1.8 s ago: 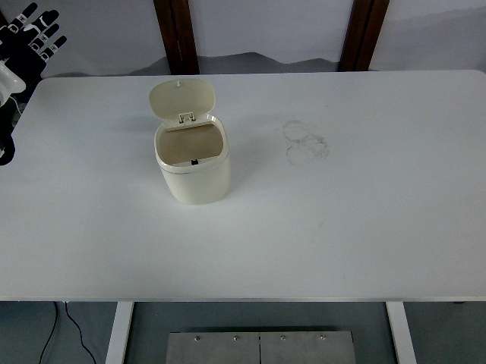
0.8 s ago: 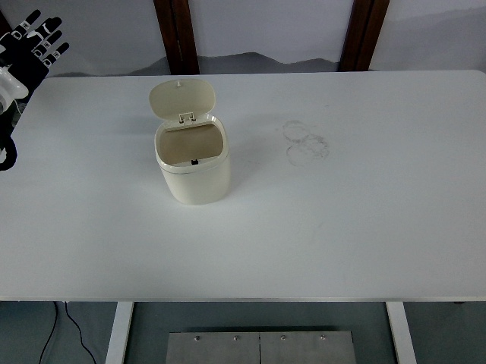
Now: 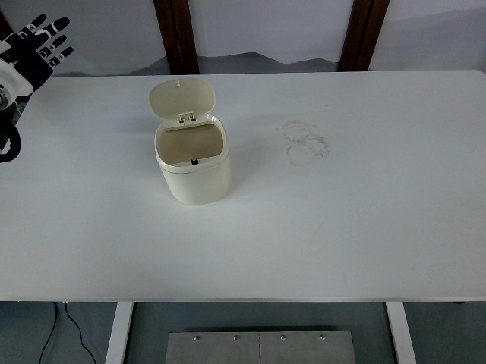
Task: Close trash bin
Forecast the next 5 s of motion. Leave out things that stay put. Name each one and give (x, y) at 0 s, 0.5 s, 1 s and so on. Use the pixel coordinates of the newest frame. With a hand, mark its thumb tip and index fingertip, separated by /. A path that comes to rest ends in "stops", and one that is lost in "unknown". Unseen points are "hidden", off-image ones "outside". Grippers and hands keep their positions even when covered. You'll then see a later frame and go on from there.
cream trash bin with hinged lid: (190, 144) (190, 144) (190, 144) (190, 144) (190, 144) (190, 144) (190, 144) (190, 144) (190, 146) (192, 154) (193, 159)
black and white robot hand: (68, 20)/(45, 16) (121, 21)/(94, 6) (168, 30)/(144, 1) (215, 44)/(194, 10) (205, 83)/(187, 42) (218, 82)/(205, 38) (228, 78)/(219, 31) (224, 93)/(216, 47) (224, 109)/(217, 64) (239, 131)/(232, 88) (246, 152)/(239, 111)

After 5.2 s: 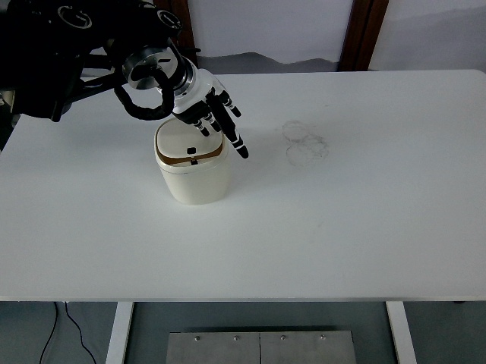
black and white robot hand: (246, 157)/(240, 115) (245, 161)/(238, 121) (245, 167)/(239, 126) (235, 163)/(231, 121) (227, 165)/(221, 123) (225, 169)/(219, 128) (219, 171)/(213, 131) (221, 159)/(214, 118) (236, 99)/(224, 56) (249, 30)/(225, 1) outside

